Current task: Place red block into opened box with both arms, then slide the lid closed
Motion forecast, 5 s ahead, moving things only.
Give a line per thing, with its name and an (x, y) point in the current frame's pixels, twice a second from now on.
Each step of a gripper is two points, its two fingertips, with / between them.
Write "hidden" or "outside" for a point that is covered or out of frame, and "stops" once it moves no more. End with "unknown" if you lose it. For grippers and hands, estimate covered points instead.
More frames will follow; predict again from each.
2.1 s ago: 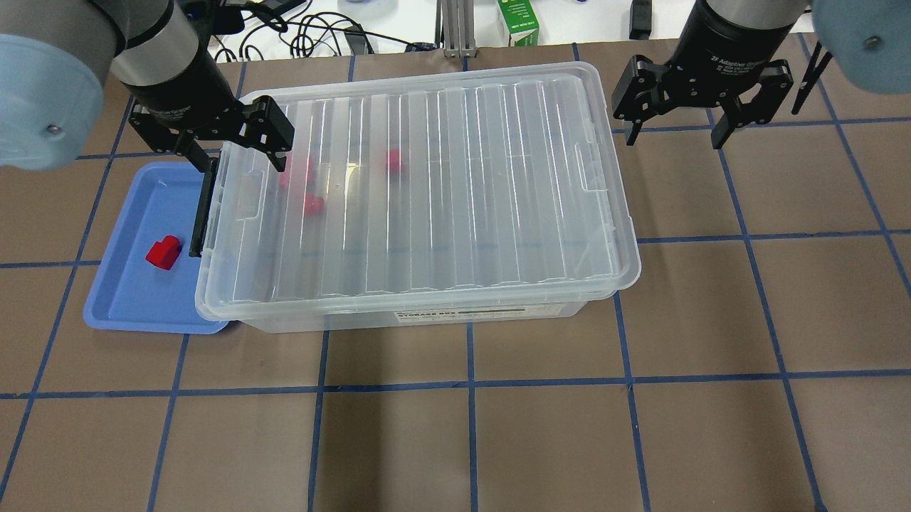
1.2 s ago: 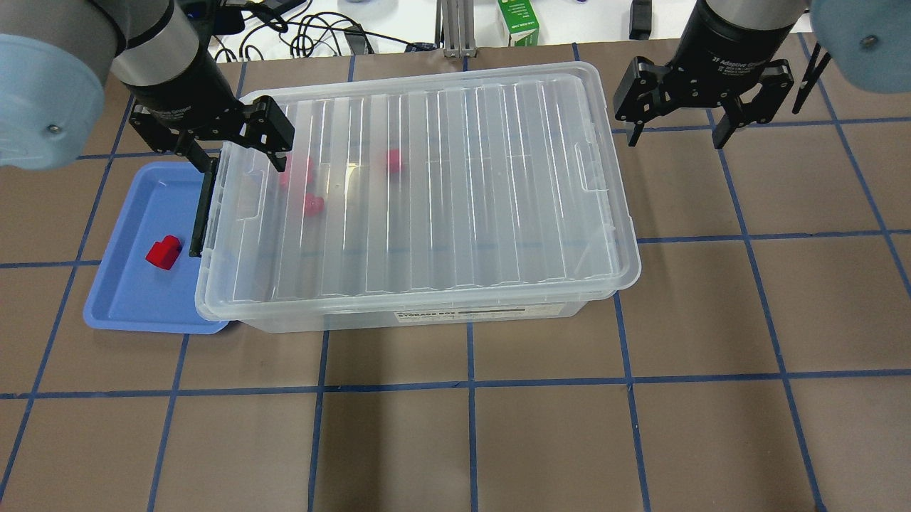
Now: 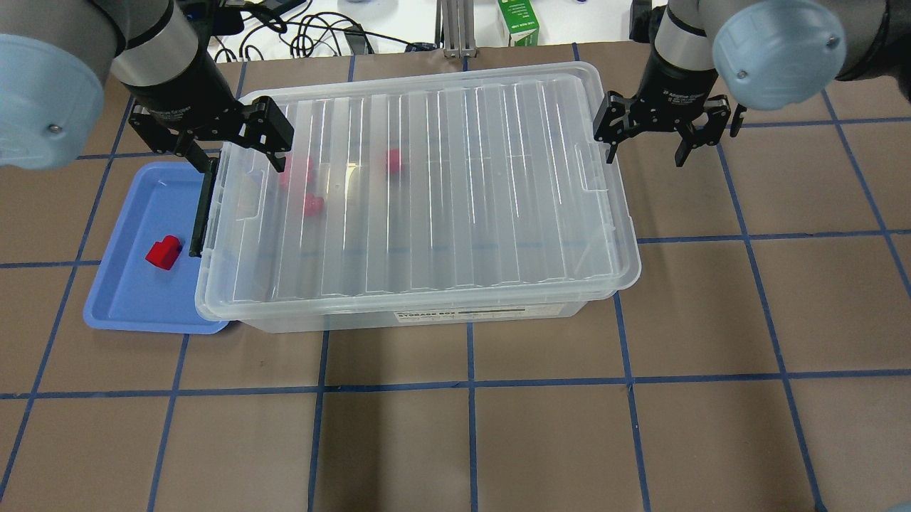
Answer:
clear plastic box lid: (417, 188) (417, 188) (428, 186) (445, 184) (476, 182) (506, 180) (532, 180) (558, 179) (572, 179) stops
robot's left gripper: (210, 167)/(279, 166) (210, 168)/(279, 166) (211, 168)/(280, 166) (211, 168)/(280, 167) (212, 168)/(281, 167) (198, 169)/(267, 168) (120, 178)/(182, 180) (90, 194)/(141, 203) (111, 209)/(154, 222) (129, 224)/(170, 235) (142, 241)/(181, 251)
robot's right gripper: (612, 155)/(676, 159) (607, 187)/(668, 190) (610, 181)/(671, 184) (629, 176)/(690, 178) (664, 167)/(727, 173) (693, 163)/(757, 168) (723, 160)/(788, 162) (750, 161)/(817, 159) (771, 163)/(838, 159) (770, 140)/(840, 136) (725, 126)/(801, 118)

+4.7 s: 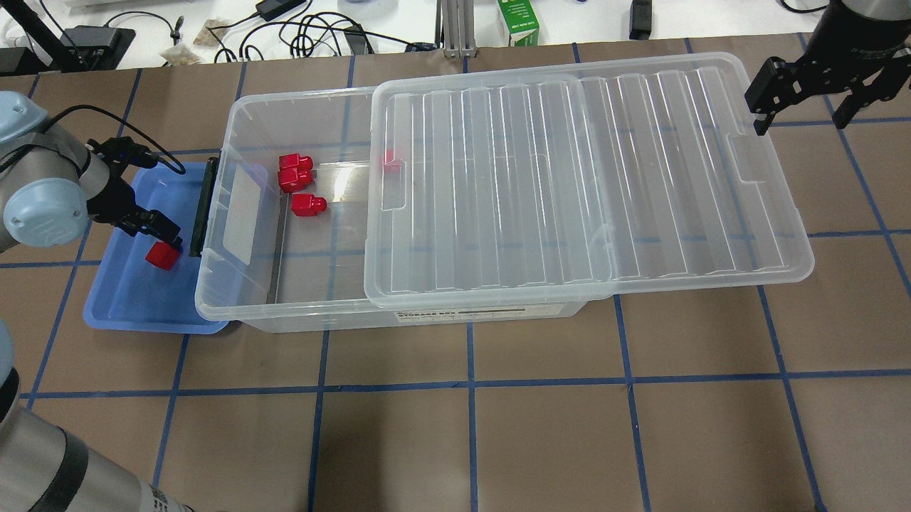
red block: (164, 252) (164, 252) (149, 244) (145, 212) (189, 187) (265, 204) (295, 241) (307, 267) (311, 273) stops
robot's left gripper: (136, 232)/(176, 243) (149, 246)/(180, 255) (149, 245)/(165, 249) (124, 209)/(141, 213) (191, 176)/(212, 179) (259, 199)/(279, 200) (287, 238)/(307, 238) (299, 266)/(317, 266) (301, 273)/(321, 273) (280, 248)/(325, 247) (254, 207)/(310, 206)
robot's right gripper: (762, 130)/(835, 124) (688, 133)/(764, 124) (679, 147)/(757, 138) (684, 147)/(764, 136) (685, 145)/(766, 135) (688, 143)/(769, 133) (688, 144)/(770, 133) (688, 144)/(770, 134) (695, 142)/(776, 133) (742, 147)/(824, 146) (764, 154)/(844, 153)

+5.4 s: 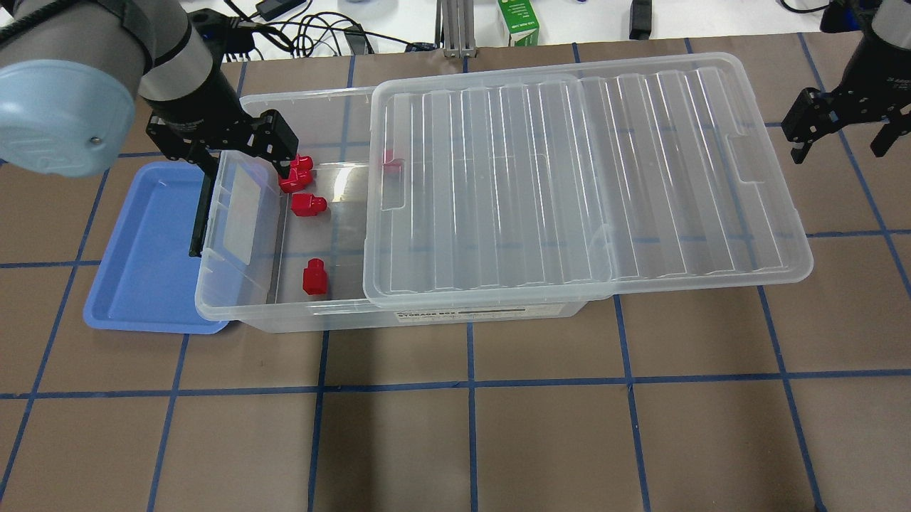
clear plastic box lid: (574, 179) (574, 179) (574, 179) (573, 179) (569, 179) (564, 180) (542, 181) (511, 183) (477, 185) (444, 187) (428, 188)
robot's left gripper: (221, 175)/(285, 174) (207, 170)/(275, 169) (206, 168)/(274, 167) (203, 178)/(272, 177) stops
robot's right gripper: (797, 157)/(872, 151) (803, 155)/(873, 144) (796, 163)/(863, 153) (791, 172)/(857, 162) (784, 176)/(850, 166) (778, 178)/(842, 169) (752, 180)/(814, 171) (723, 180)/(784, 169) (685, 183)/(747, 174) (656, 187)/(718, 179) (635, 189)/(696, 180)

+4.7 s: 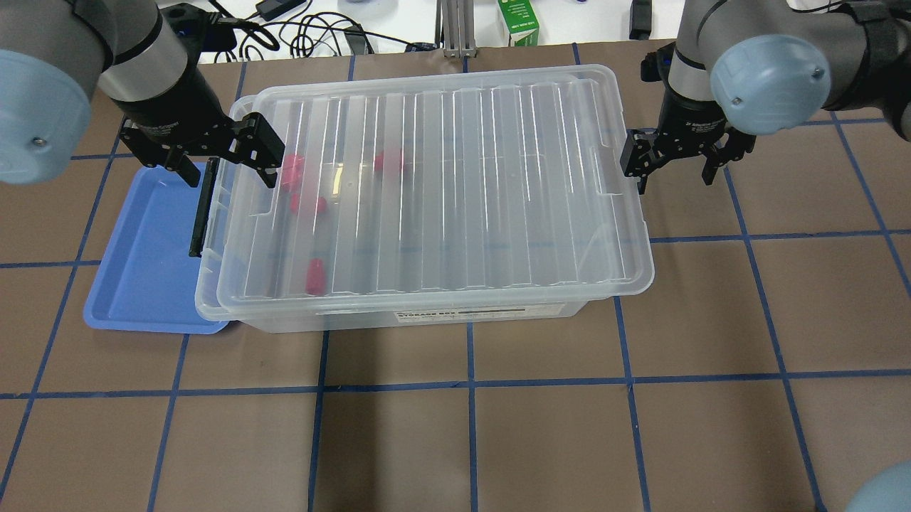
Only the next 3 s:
robot's right gripper: (644, 188)/(706, 180) (635, 186)/(697, 177) (641, 162)/(710, 155) (642, 158)/(718, 159) (641, 164)/(718, 168) stops

